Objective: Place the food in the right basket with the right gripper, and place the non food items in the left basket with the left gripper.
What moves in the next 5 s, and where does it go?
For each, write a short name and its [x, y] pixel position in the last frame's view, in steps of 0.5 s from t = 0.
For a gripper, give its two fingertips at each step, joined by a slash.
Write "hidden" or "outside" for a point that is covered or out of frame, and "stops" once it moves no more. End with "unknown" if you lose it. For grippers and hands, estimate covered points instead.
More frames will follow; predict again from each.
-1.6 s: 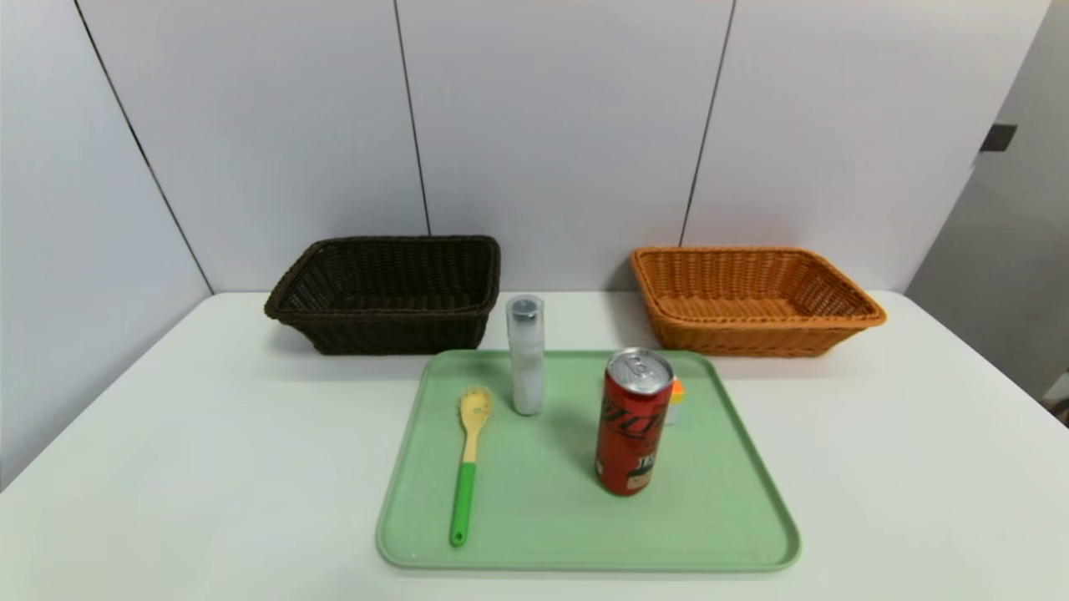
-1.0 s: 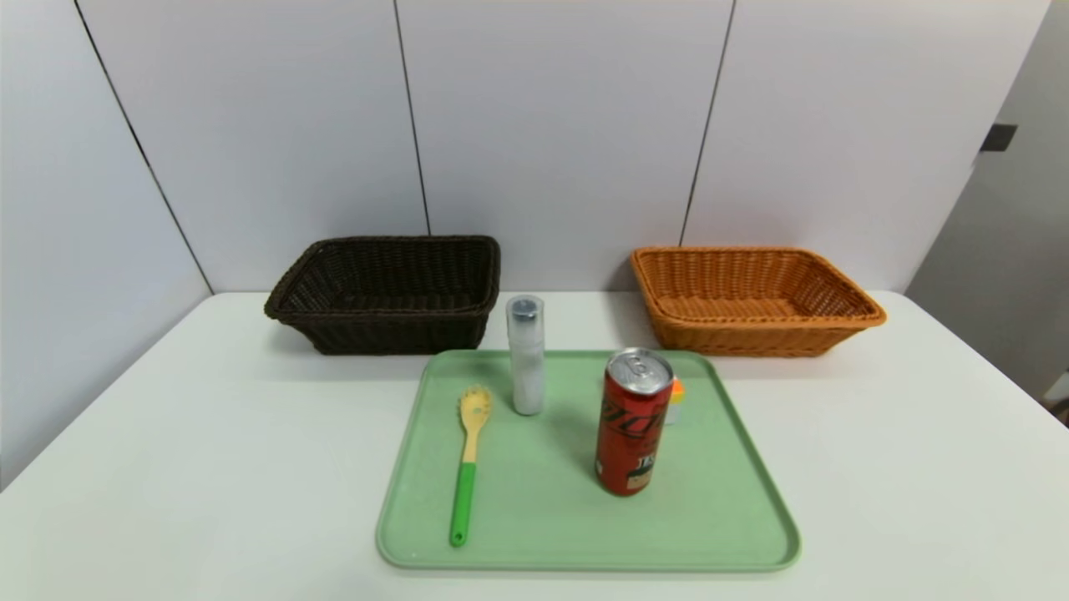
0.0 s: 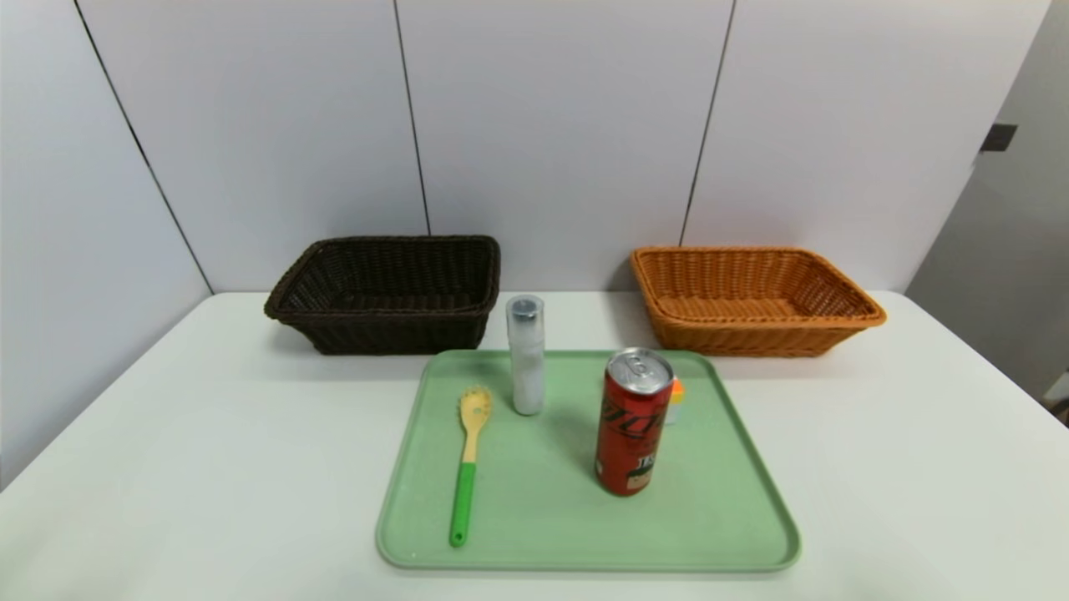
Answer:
robot's left gripper: outside outside/[103, 370] [118, 353]/[214, 365] [175, 375]/[262, 387] [189, 397]/[275, 410] [192, 396]/[277, 409] [195, 390]/[280, 403] [201, 384]/[284, 396] stops
robot's right gripper: outside outside [829, 300]/[900, 258] [741, 430]/[807, 367] [732, 512]/[790, 433] [687, 498]/[747, 422] [639, 469]/[702, 404] [612, 452]/[676, 396] [597, 438]/[662, 387] [587, 438]/[652, 387] [582, 439]/[646, 388]

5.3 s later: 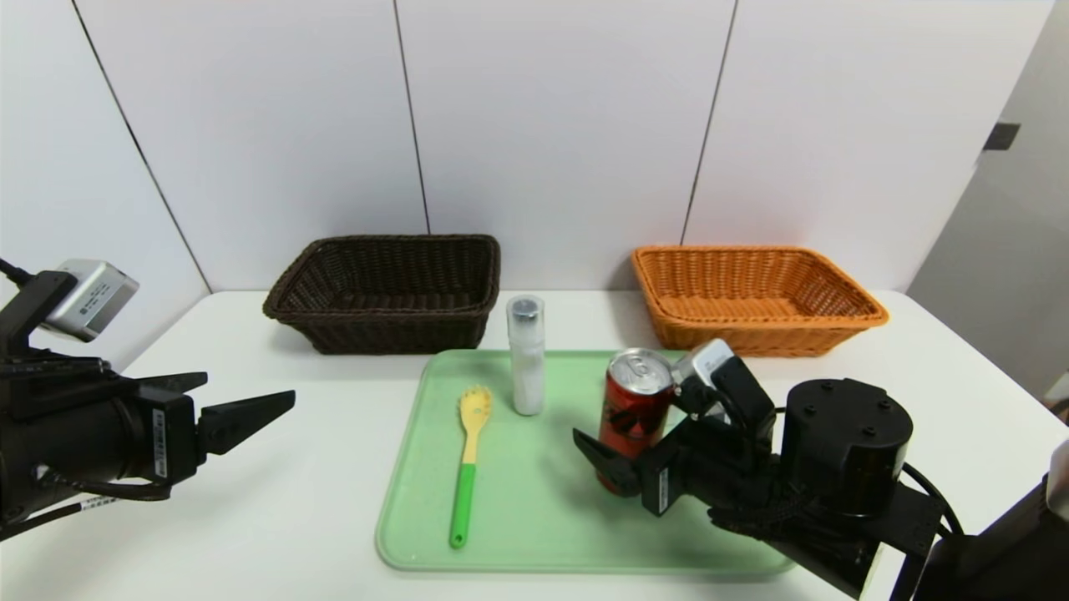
red soda can: [633, 422] [633, 422] [634, 420] [630, 416] [628, 311] [731, 169] [770, 146] [760, 180] [749, 213] [735, 236] [722, 247]
robot's left gripper: [206, 389]/[290, 403] [209, 389]/[292, 404] [210, 390]/[293, 404] [213, 393]/[295, 408] [216, 396]/[299, 412] [230, 399]/[313, 418] [239, 398]/[322, 416] [249, 383]/[330, 397] [258, 371]/[338, 384] stops
robot's right gripper: [580, 437]/[645, 386] [576, 431]/[641, 381] [586, 413]/[623, 385] [581, 408]/[620, 380] [561, 308]/[608, 285] [676, 115]/[721, 110] [750, 136]/[791, 136] [743, 177]/[782, 177] [721, 209]/[756, 208] [703, 230]/[736, 230] [692, 231]/[724, 231]

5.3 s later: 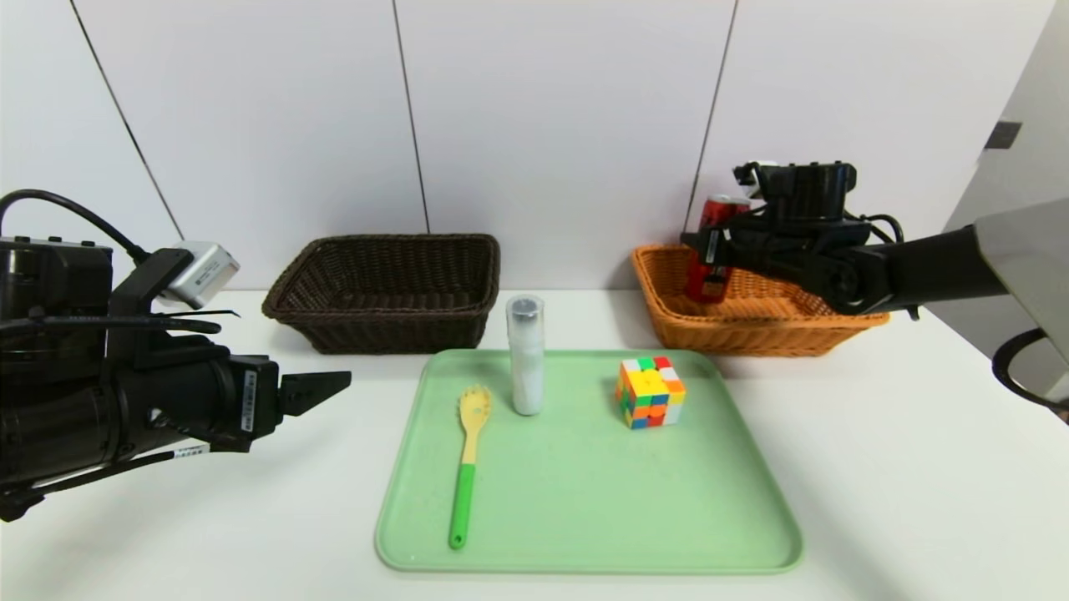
robot's left gripper: [266, 370]/[344, 383] [267, 371]/[346, 384] [273, 368]/[351, 381] [279, 367]/[356, 380] [278, 367]/[355, 381] [276, 353]/[354, 365] [295, 361]/[373, 371] [389, 352]/[466, 371] [471, 354]/[546, 379] [476, 359]/[551, 384] [492, 351]/[566, 374]
robot's right gripper: [686, 239]/[718, 239] [681, 243]/[712, 243] [678, 243]/[708, 242] [672, 248]/[712, 246] [672, 241]/[721, 239] [685, 239]/[741, 234] [720, 197]/[788, 193] [789, 154]/[880, 150] [839, 242]/[934, 231] [867, 256]/[965, 242] [885, 267]/[983, 252]

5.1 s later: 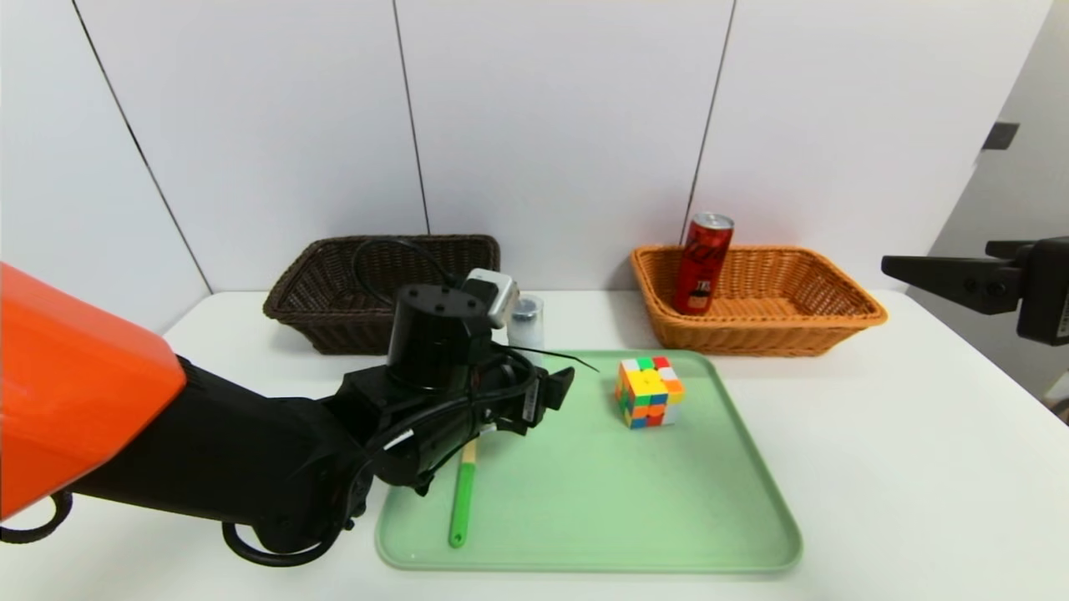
white bottle with clear cap: [526, 356] [526, 356] [526, 356] [526, 356] [528, 355] [530, 353] [528, 337] [481, 283] [416, 215] [375, 212] [348, 230]
robot's left gripper: [493, 352]/[567, 375] [503, 355]/[575, 376] [508, 354]/[579, 374] [510, 350]/[581, 370] [524, 354]/[565, 365] [530, 355]/[555, 362] [530, 342]/[557, 349] [538, 291]/[569, 297] [428, 224]/[458, 224] [357, 209]/[384, 207] [347, 245]/[370, 243]
robot's right gripper: [887, 267]/[986, 253] [894, 281]/[993, 265] [900, 286]/[999, 269] [898, 298]/[996, 280] [898, 314]/[996, 294] [902, 332]/[1000, 310] [909, 344]/[1006, 319] [912, 342]/[1010, 317] [908, 344]/[1005, 320] [895, 344]/[993, 320] [892, 337]/[990, 315]

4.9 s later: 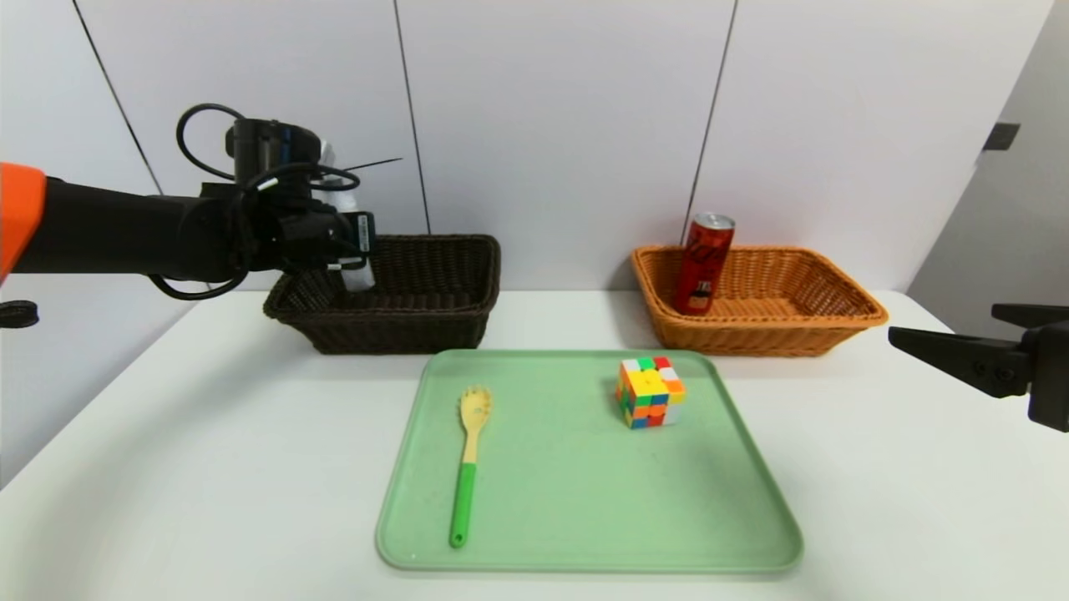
white bottle with clear cap: [347, 229] [351, 241] [354, 253] [356, 258] [362, 267] stops
robot's left gripper: [347, 241]/[371, 240] [351, 258]/[373, 257] [353, 264]/[375, 263] [355, 267]/[377, 266] [349, 266]/[384, 265] [336, 255]/[388, 253] [281, 179]/[352, 179] [272, 186]/[358, 193] [293, 301]/[389, 322] [336, 372]/[430, 399] [378, 397]/[470, 428]
robot's right gripper: [893, 337]/[991, 314] [886, 340]/[983, 317] [880, 337]/[977, 315] [877, 339]/[973, 316] [877, 341]/[973, 318] [876, 343]/[972, 320] [878, 336]/[974, 314] [881, 321]/[978, 300] [862, 313]/[957, 293] [845, 329]/[938, 310] [837, 325]/[928, 309]

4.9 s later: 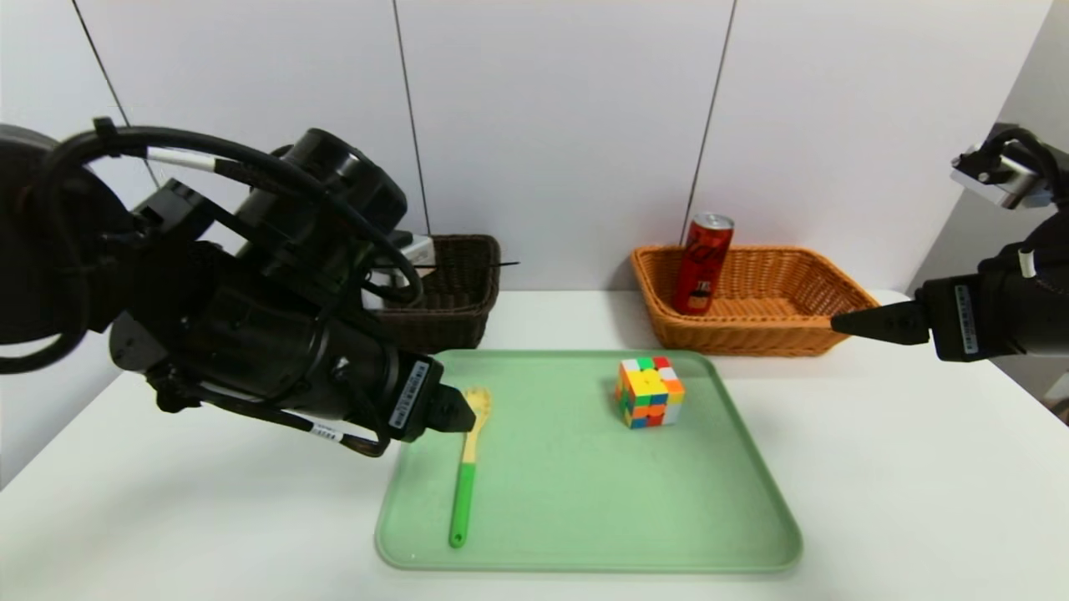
robot's left gripper: [370, 392]/[461, 424] [388, 427]/[484, 453] [424, 424]/[518, 446] [427, 439]/[519, 460] [438, 452]/[528, 464] [426, 455]/[514, 465] [423, 463]/[510, 473] [423, 465]/[509, 477] stops
robot's right gripper: [837, 326]/[927, 309] [840, 325]/[932, 309] [850, 328]/[944, 312] [865, 338]/[960, 321] [876, 350]/[972, 334] [877, 352]/[974, 335] [877, 352]/[974, 335] [876, 352]/[973, 335] [880, 356]/[977, 339] [887, 360]/[985, 342] [889, 361]/[987, 343]

